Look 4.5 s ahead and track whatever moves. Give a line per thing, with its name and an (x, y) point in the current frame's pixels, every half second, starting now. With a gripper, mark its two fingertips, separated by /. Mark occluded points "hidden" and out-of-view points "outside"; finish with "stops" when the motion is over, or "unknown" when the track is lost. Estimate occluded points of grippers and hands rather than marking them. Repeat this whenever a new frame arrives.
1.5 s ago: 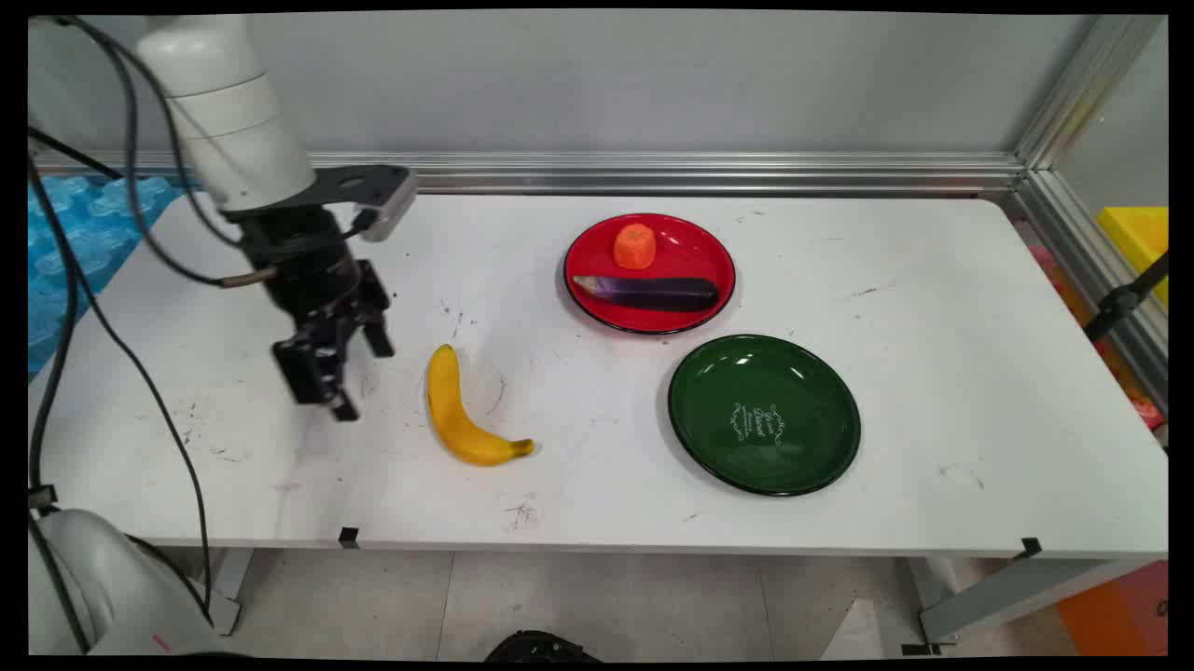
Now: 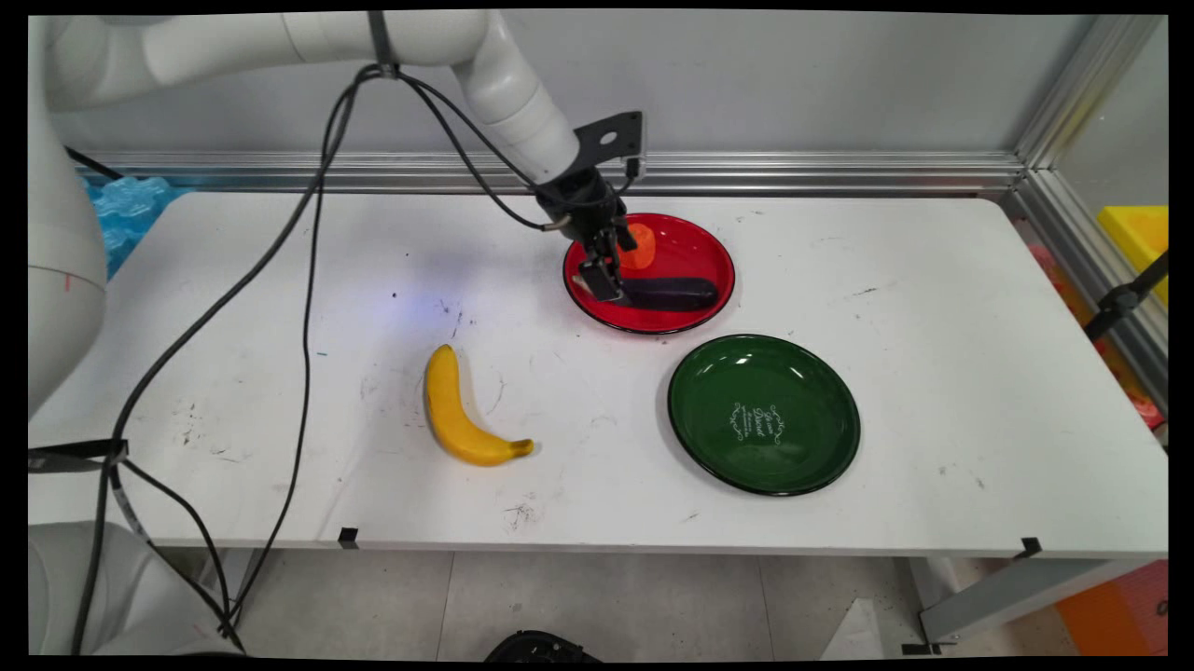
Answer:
purple eggplant: (649, 293) (649, 293) (652, 291) (663, 282) (691, 290) (729, 332) (752, 373) (761, 385) stops
black robot gripper: (614, 298)/(631, 248) (636, 308)/(649, 258) (651, 308)/(658, 273) (665, 298)/(670, 272) (692, 308)/(697, 281) (729, 350)/(734, 322) (754, 391)/(757, 362) (761, 404)/(764, 374) (764, 412)/(771, 374) (767, 417)/(776, 373)

